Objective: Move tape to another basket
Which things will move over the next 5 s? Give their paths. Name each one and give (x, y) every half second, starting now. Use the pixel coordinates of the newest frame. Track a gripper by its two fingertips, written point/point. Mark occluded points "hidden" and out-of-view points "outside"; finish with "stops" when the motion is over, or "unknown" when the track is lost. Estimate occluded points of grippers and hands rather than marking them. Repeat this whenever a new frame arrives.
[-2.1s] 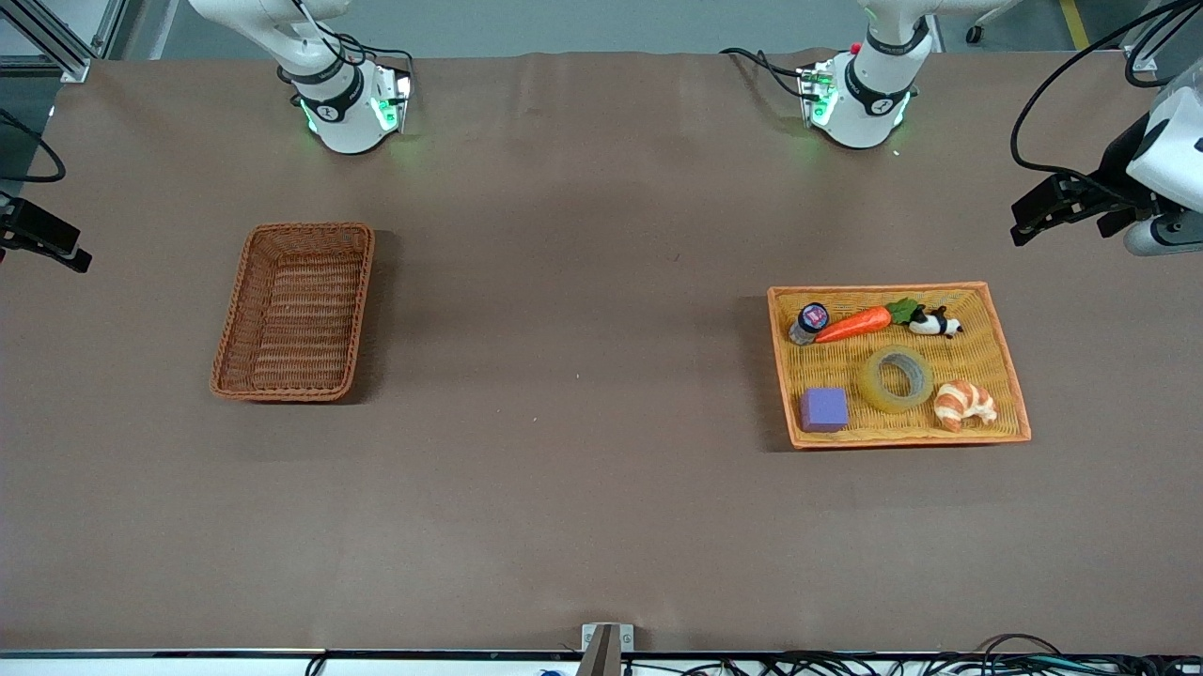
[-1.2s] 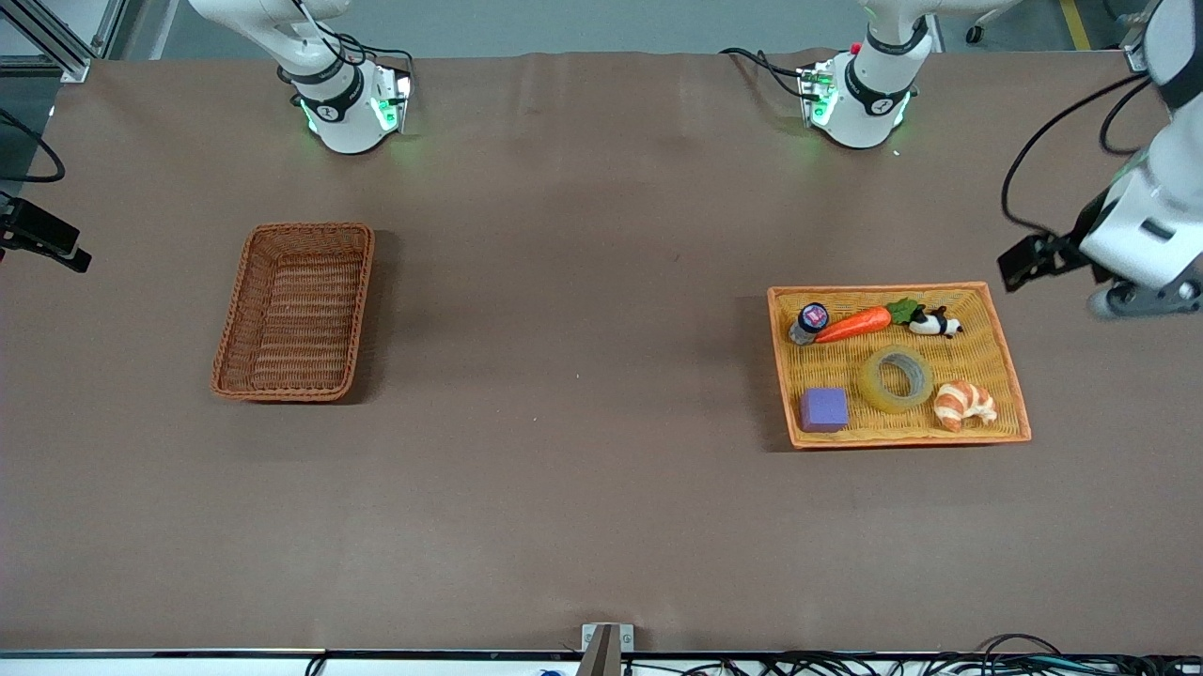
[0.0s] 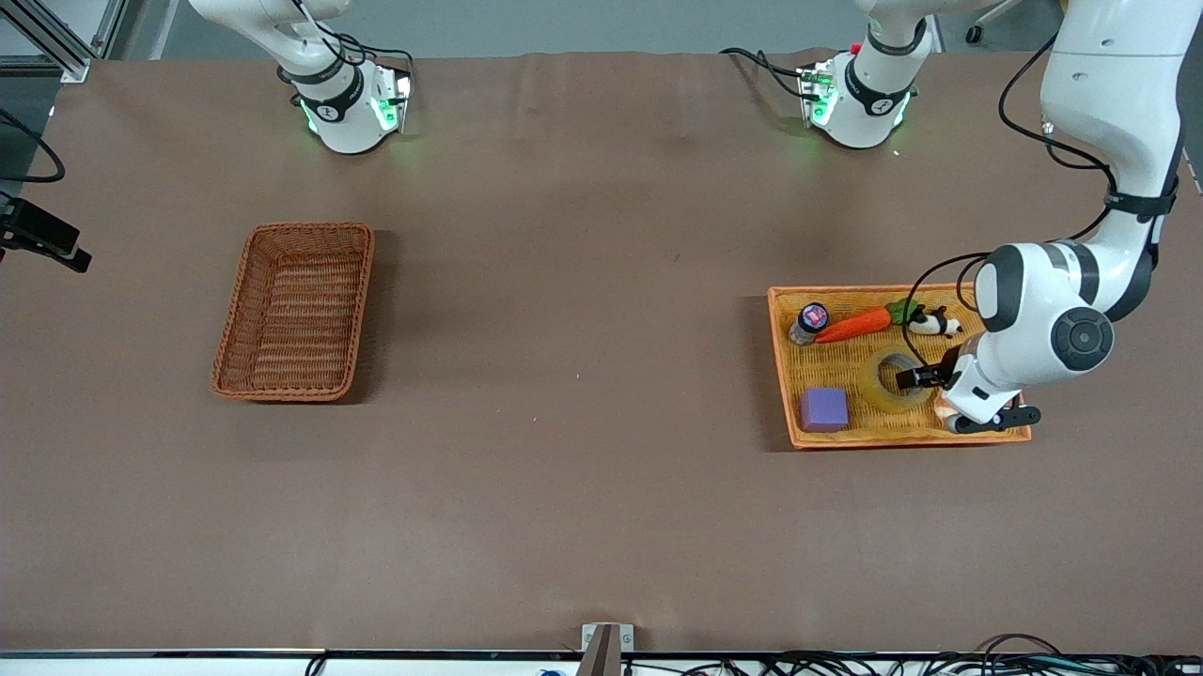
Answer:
yellow tape roll: (897, 379) (893, 384) (906, 395) (754, 364) (664, 353) (617, 353) (569, 353) stops
robot's left gripper: (902, 383)/(948, 376) (907, 384)/(926, 381) (929, 394)/(941, 393) (794, 368)/(808, 369) (611, 342)/(623, 342) (581, 351)/(594, 352) (579, 377)/(629, 375) (811, 399)/(884, 389) (977, 321)/(1055, 309) (999, 281)/(1077, 268) (1036, 276)/(1117, 268)
robot's right gripper: (2, 259)/(83, 264) (2, 259)/(83, 264) (2, 259)/(82, 264) (1, 259)/(82, 264) (1, 259)/(82, 264) (1, 259)/(82, 264) (15, 261)/(95, 265) (227, 315)/(298, 303) (425, 361)/(482, 349) (499, 372)/(549, 362) (528, 356)/(576, 343)

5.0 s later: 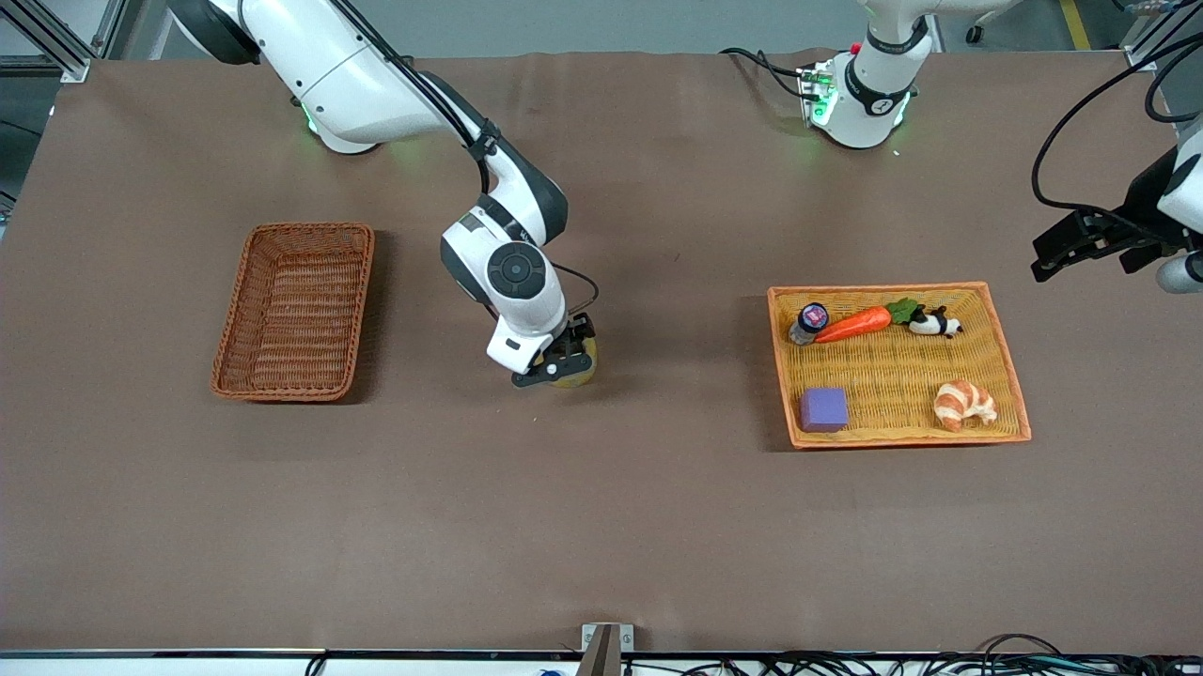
yellow tape roll: (564, 353) (564, 353) (564, 353) (564, 352) (501, 350) (338, 344) (267, 331) (280, 318) (290, 316) stops
robot's left gripper: (1039, 275)/(1120, 267) (1039, 257)/(1121, 252) (1033, 254)/(1115, 249) (1028, 253)/(1109, 249) stops
robot's right gripper: (528, 355)/(576, 342) (521, 356)/(568, 343) (524, 359)/(563, 350) (537, 358)/(548, 356) (482, 355)/(495, 355) (281, 352)/(296, 349) (220, 347)/(233, 343) (250, 327)/(261, 324) (258, 322)/(272, 317) (222, 330)/(271, 317) (118, 338)/(186, 337)

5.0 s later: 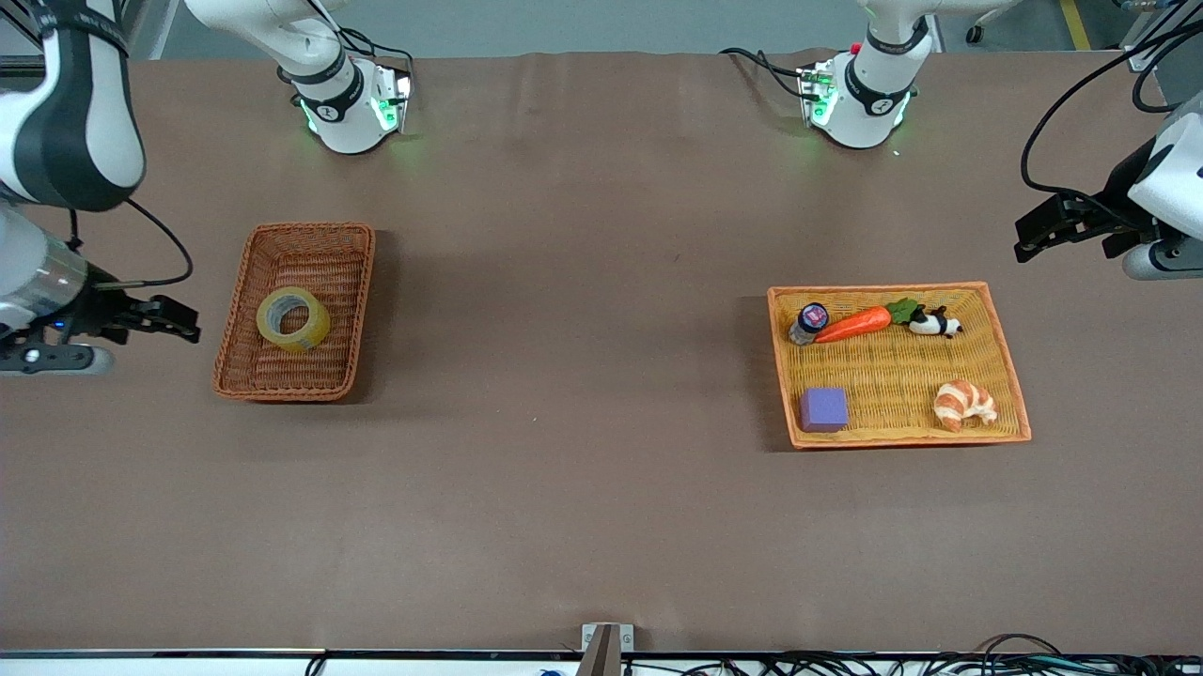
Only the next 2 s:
robot's right gripper: (125, 337)/(192, 336) outside/(48, 299) outside/(78, 264) (3, 254)/(82, 264) unknown

